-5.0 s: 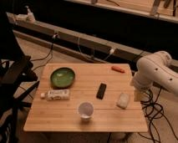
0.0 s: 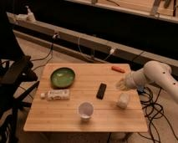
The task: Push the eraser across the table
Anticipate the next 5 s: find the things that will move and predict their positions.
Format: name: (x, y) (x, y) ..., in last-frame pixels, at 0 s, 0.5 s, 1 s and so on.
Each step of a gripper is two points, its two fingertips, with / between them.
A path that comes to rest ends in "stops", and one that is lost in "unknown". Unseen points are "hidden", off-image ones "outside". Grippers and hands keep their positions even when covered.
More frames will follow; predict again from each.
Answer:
black eraser: (102, 91) (101, 91) (100, 91) (100, 91) (99, 91) (99, 92) (98, 92) (98, 92) (97, 92) stops
robot's right gripper: (117, 92)/(117, 84) (116, 93)/(116, 86) (120, 93)/(119, 86) (115, 89)/(115, 88) (114, 90)/(114, 89) (111, 94)/(110, 88) (111, 92)/(111, 86) (109, 93)/(109, 87) (108, 93)/(108, 87) (105, 91)/(105, 90) (100, 94)/(100, 90)

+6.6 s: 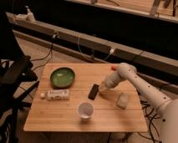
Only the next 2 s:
black eraser: (94, 92) (89, 92) (84, 92) (80, 91) (78, 91)
robot's right gripper: (100, 90)/(100, 90) (95, 91)/(95, 91) (89, 93)/(89, 92) (84, 92)/(84, 91) (82, 92)/(81, 89)

